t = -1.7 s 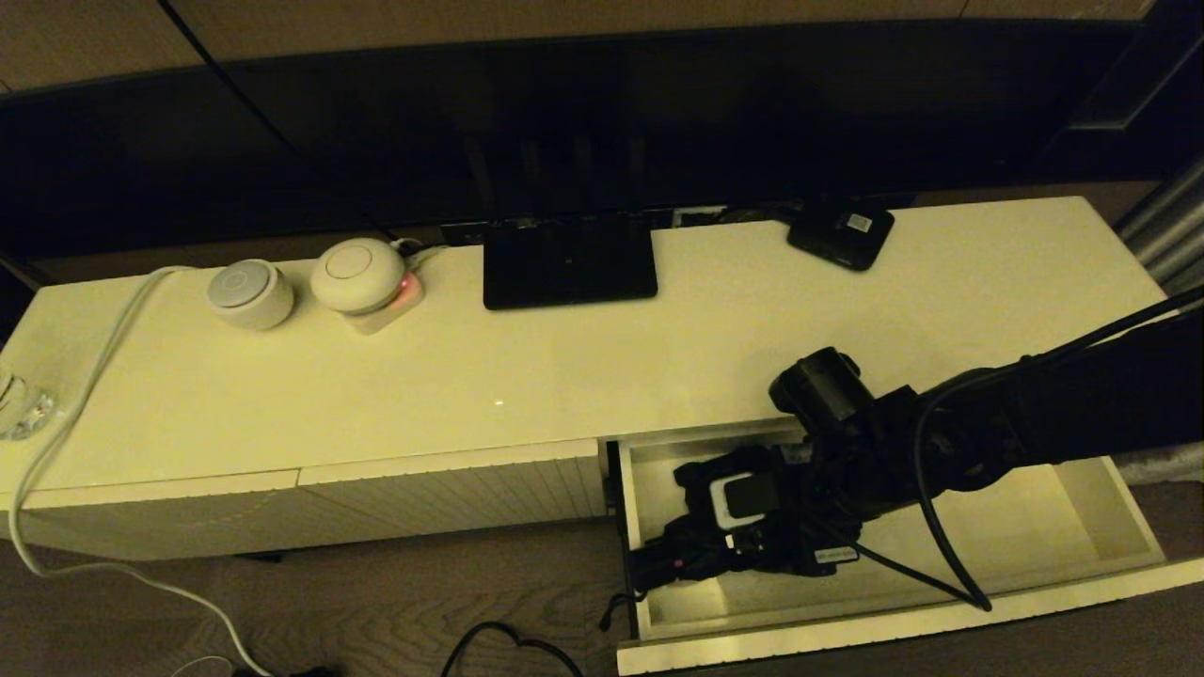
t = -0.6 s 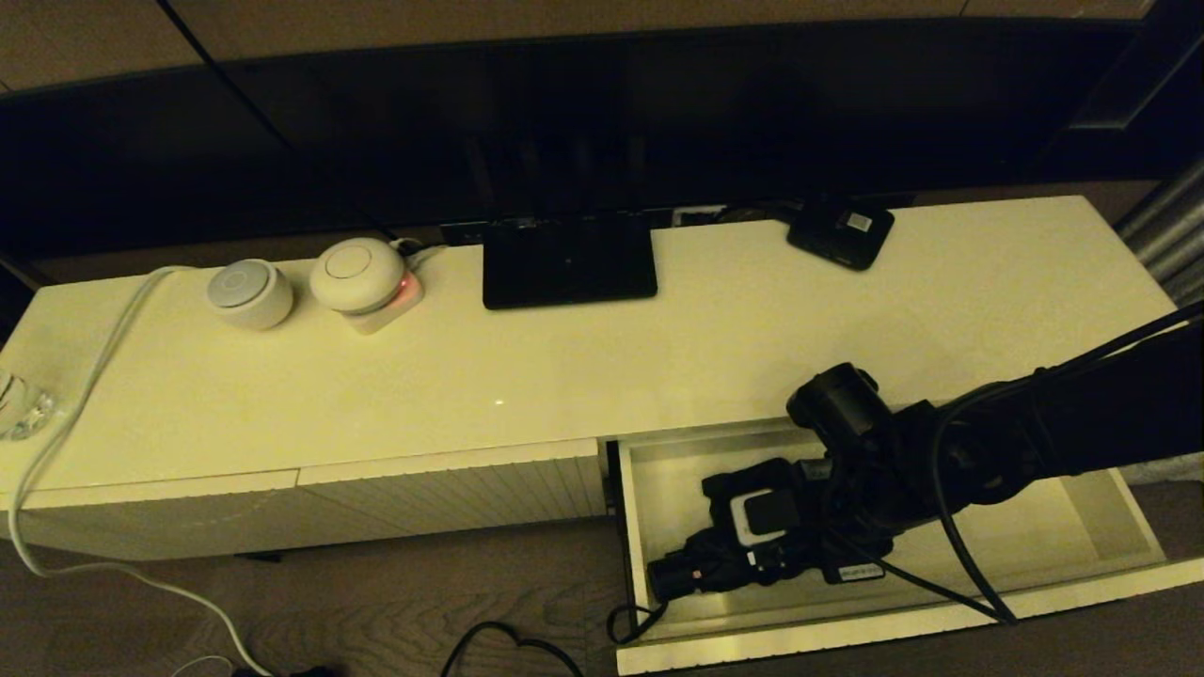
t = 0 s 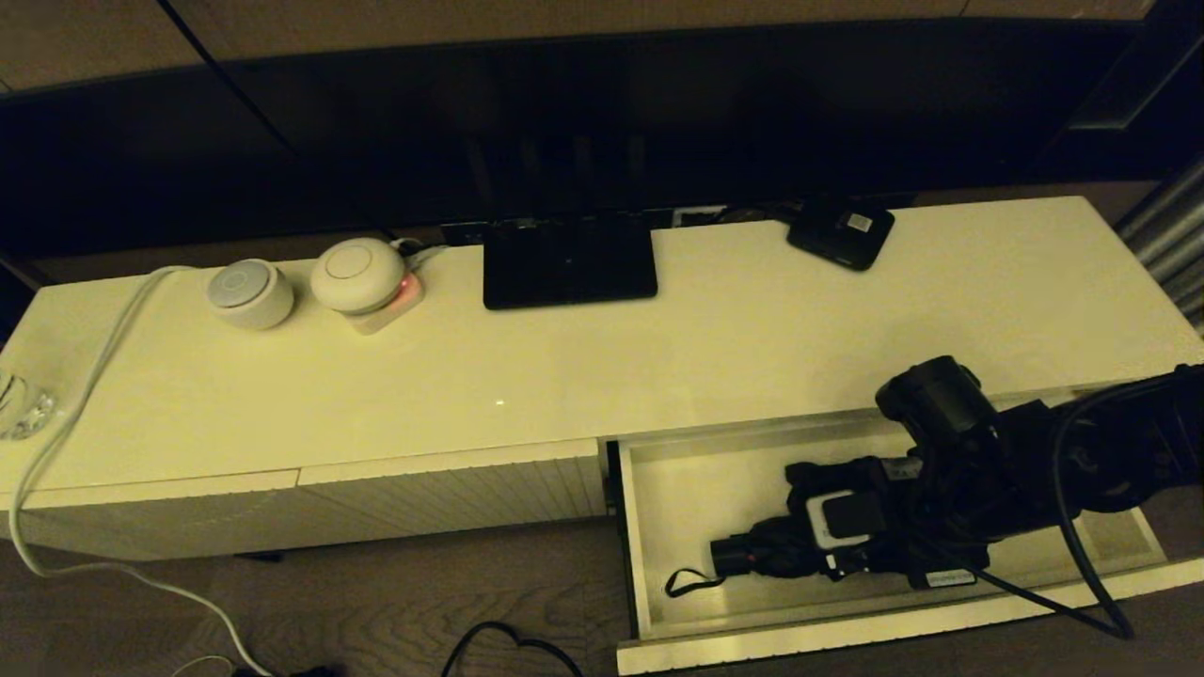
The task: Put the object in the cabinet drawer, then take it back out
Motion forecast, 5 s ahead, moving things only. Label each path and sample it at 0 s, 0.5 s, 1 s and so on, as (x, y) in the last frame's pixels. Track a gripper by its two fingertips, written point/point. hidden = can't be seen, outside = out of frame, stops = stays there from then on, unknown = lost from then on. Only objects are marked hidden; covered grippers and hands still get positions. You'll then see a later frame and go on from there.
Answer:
black folding umbrella: (854, 525) (859, 526) (864, 527) (864, 527) (864, 527) (864, 527) (864, 527) (860, 518) (853, 501) (839, 459) (825, 425)
white cabinet drawer: (884, 530) (884, 530) (884, 530) (884, 530) (884, 530) (884, 530) (884, 530) (882, 523) (877, 506) (869, 475) (862, 456)
robot's right gripper: (875, 553)/(865, 520) (878, 563)/(862, 497) (889, 551)/(873, 460) (960, 606)/(942, 533) (975, 652)/(974, 649) outside outside outside (877, 620)/(876, 618) (865, 545)/(865, 543) (873, 501)/(873, 498)

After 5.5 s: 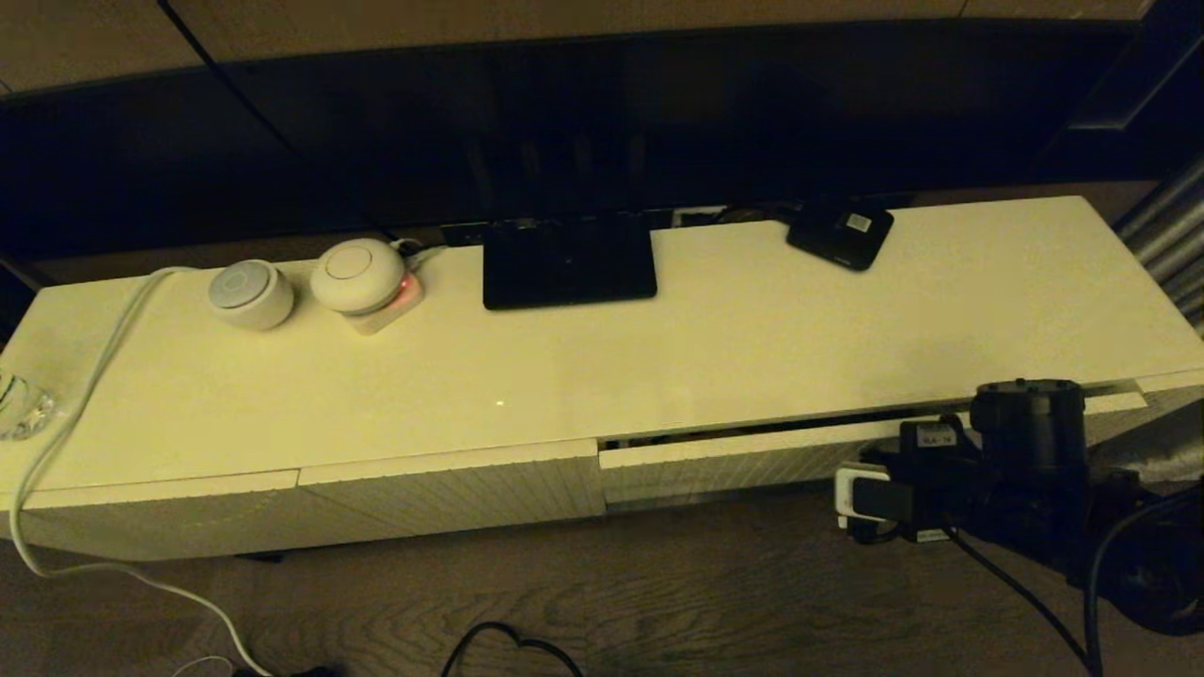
robot's right gripper: (865, 460)/(865, 458) (868, 456)/(868, 454) (905, 505)/(905, 503) (978, 662)/(977, 660) (943, 645)/(943, 642) (899, 634)/(887, 580) (861, 613)/(848, 531) (841, 593)/(828, 506) (843, 577)/(830, 491) (844, 563)/(832, 478) (840, 559)/(828, 476)

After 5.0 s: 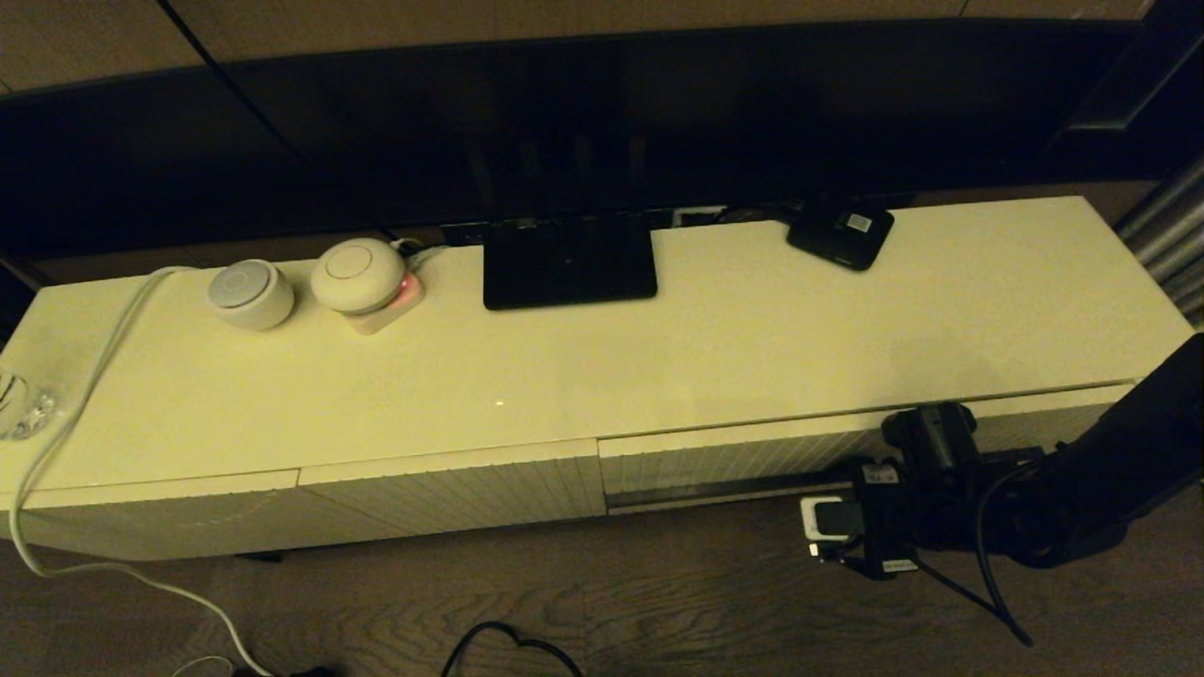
black folding umbrella: hidden hidden (820, 410) (832, 441) (835, 451) stops
white cabinet drawer: (852, 436) (852, 436) (857, 446) (865, 463) stops
robot's right gripper: (840, 559)/(828, 476) (840, 565)/(827, 482) (849, 605)/(832, 516) (870, 658)/(847, 559) (884, 670)/(860, 566) (923, 675)/(899, 585) outside (1116, 623)/(1116, 620) (1064, 568)/(1065, 566) (993, 500)/(995, 500) (929, 475)/(931, 475)

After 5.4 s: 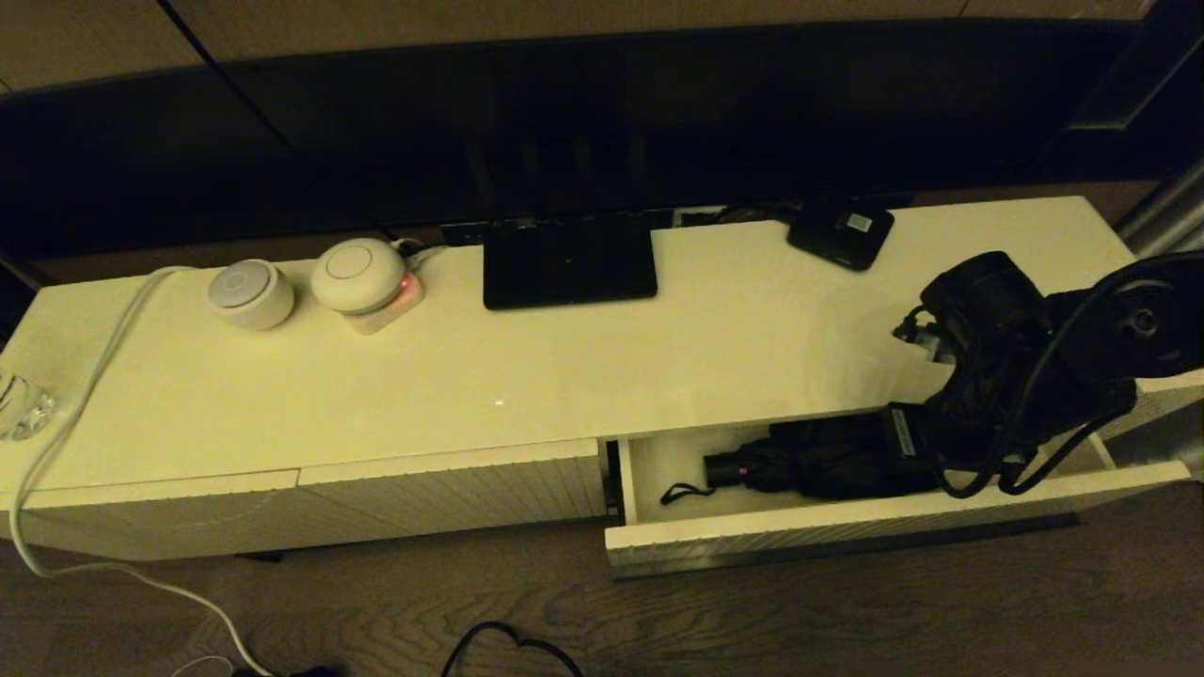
black folding umbrella: (835, 451) (838, 458) (840, 465) (847, 488) (858, 520) (867, 545) stops
white cabinet drawer: (867, 470) (869, 475) (870, 480) (876, 497) (884, 523) (890, 543) stops
robot's right gripper: (889, 467)/(891, 467) (878, 479)/(880, 479) (887, 510)/(889, 510) (897, 557)/(899, 557) (910, 610)/(913, 610) (925, 656)/(927, 656) (919, 622)/(921, 622) (986, 582)/(987, 580) (1000, 605)/(999, 603) (955, 605)/(954, 603) (964, 630)/(933, 558)

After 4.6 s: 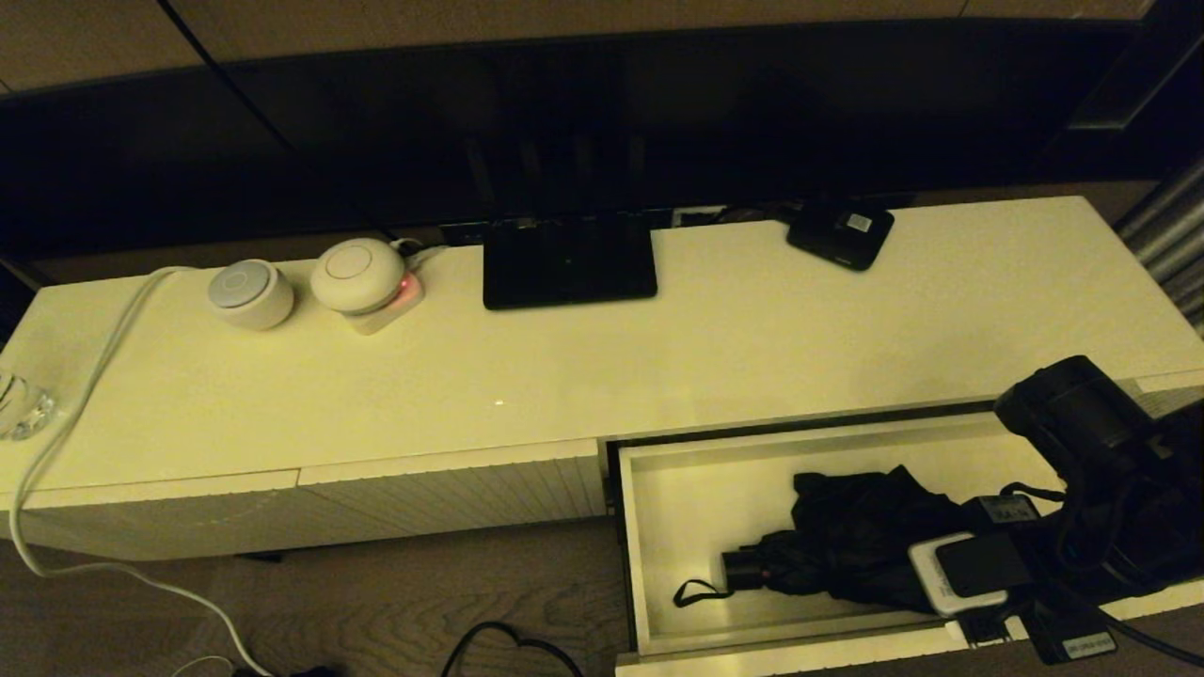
robot's right gripper: (958, 613)/(951, 599) (964, 634)/(929, 553) (948, 629)/(911, 532) (957, 622)/(917, 517) (967, 614)/(924, 501) (939, 589)/(905, 485) (924, 590)/(892, 491) (898, 592)/(872, 497) (896, 586)/(879, 526) (894, 569)/(887, 544) (896, 561)/(892, 543)

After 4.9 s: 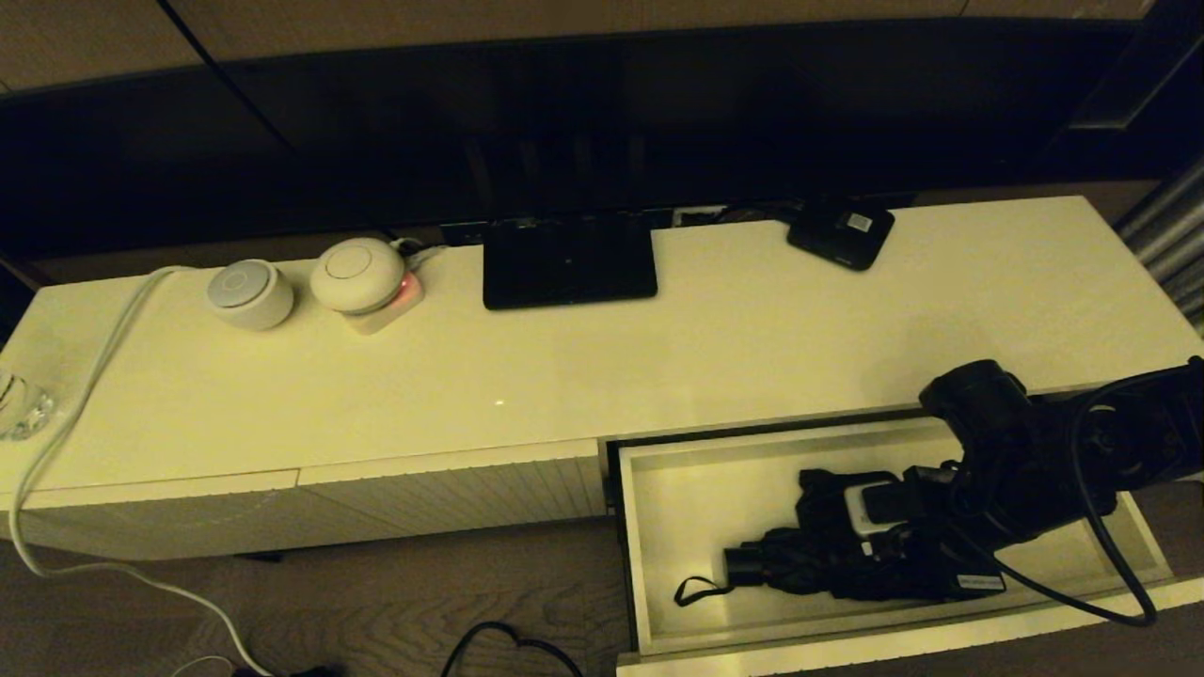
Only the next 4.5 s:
black folding umbrella: (871, 542) (880, 533) (894, 519) (906, 434) (918, 350) (925, 287) (912, 309) (920, 317) (918, 329) (918, 329)
robot's right gripper: (896, 561)/(891, 543) (903, 546)/(902, 544) (924, 527)/(924, 525) (998, 465)/(998, 462) (1017, 339)/(1018, 337) (960, 285)/(960, 282) (947, 321)/(948, 319) (970, 320)/(970, 317) (963, 338)/(973, 290) (1008, 351)/(1038, 253)

